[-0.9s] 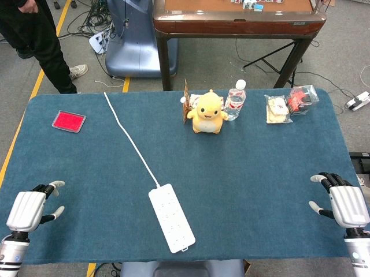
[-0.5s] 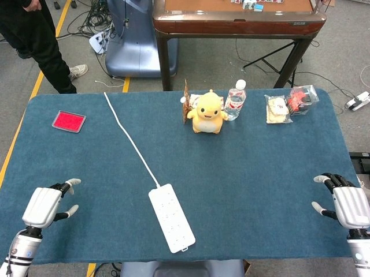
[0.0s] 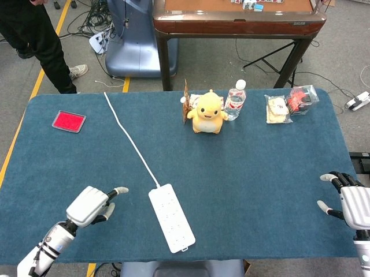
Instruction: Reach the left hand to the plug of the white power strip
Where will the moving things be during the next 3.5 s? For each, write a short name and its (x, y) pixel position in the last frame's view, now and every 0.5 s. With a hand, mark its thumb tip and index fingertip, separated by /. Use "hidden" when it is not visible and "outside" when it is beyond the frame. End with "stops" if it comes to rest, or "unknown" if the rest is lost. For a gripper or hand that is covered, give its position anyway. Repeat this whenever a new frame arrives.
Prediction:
left robot hand: (113, 204)/(127, 190) (134, 207)/(147, 195) (142, 207)/(156, 194) (147, 209)/(160, 197) stops
bystander's hand: (47, 2)/(42, 3) (57, 21)/(53, 23) (88, 38)/(84, 41) (77, 38)/(74, 40) (70, 30)/(66, 33) stops

